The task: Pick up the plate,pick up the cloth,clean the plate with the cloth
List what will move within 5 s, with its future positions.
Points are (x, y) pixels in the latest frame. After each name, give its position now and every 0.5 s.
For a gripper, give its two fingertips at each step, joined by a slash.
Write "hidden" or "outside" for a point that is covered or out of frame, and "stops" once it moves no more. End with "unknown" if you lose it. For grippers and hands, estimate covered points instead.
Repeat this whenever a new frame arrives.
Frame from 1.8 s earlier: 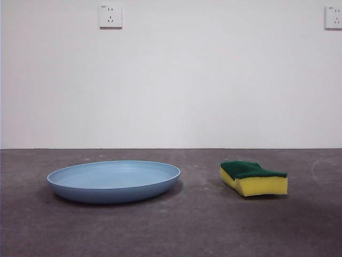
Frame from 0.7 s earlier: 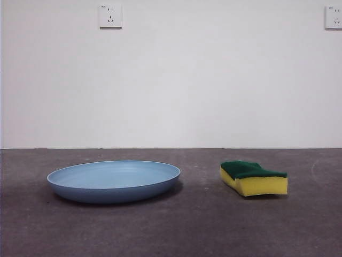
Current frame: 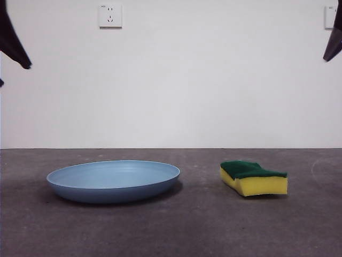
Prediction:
blue plate: (114, 181) (114, 181) (114, 181) (114, 178) (97, 76) (85, 67) (79, 91) (137, 128) (166, 127) (168, 124) (180, 116)
yellow and green sponge: (253, 179) (253, 179) (253, 179) (253, 179) (253, 179) (253, 179) (250, 177) (193, 110) (156, 124) (214, 121) (189, 119)
left gripper: (2, 84)/(28, 67) (28, 139)/(56, 127) (50, 184)/(78, 176) (62, 168)/(69, 169) (45, 65)/(50, 67) (31, 56)/(37, 57) (27, 73)/(32, 75) (83, 108)/(88, 110) (109, 108)/(114, 109) (109, 109)/(114, 110) (121, 101)/(125, 101)
right gripper: (324, 58)/(327, 60) (322, 57)/(324, 60) (320, 57)/(323, 59) (308, 57)/(310, 59) (243, 118)/(275, 125) (234, 177)/(260, 170) (242, 173)/(252, 170) (190, 101)/(197, 101) (157, 113)/(164, 112) (213, 115)/(220, 112) (190, 111)/(197, 110)

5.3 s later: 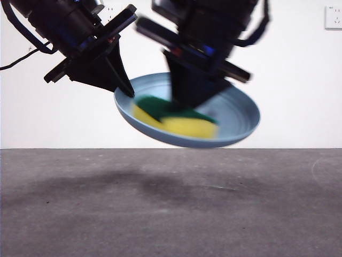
blue plate: (187, 110) (184, 117) (166, 125) (113, 161) (107, 179) stops
yellow and green sponge: (174, 118) (222, 111) (182, 114) (222, 59) (251, 45) (230, 124) (235, 172) (236, 178) stops
left gripper: (128, 96)/(133, 96) (122, 105)/(126, 106) (109, 109)/(113, 110) (63, 139)/(71, 142) (53, 154)/(73, 155) (69, 79)/(92, 72) (62, 66)/(84, 57) (54, 66)/(77, 59) (61, 58)/(63, 57) (44, 4)/(47, 4) (24, 33)/(27, 30)
right gripper: (176, 109)/(184, 108) (218, 109)/(224, 105) (181, 103)/(189, 103) (219, 48)/(227, 49) (249, 37)/(257, 37) (226, 118)/(239, 117) (220, 171)/(254, 166) (216, 164)/(267, 166) (252, 72)/(265, 74) (276, 4)/(279, 6) (297, 25)/(300, 28)

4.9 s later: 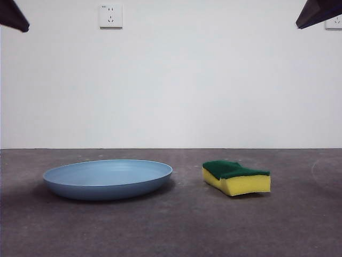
left gripper: (24, 31)/(27, 28) (24, 43)/(28, 40) (9, 28)/(13, 25) outside outside outside outside outside outside outside outside

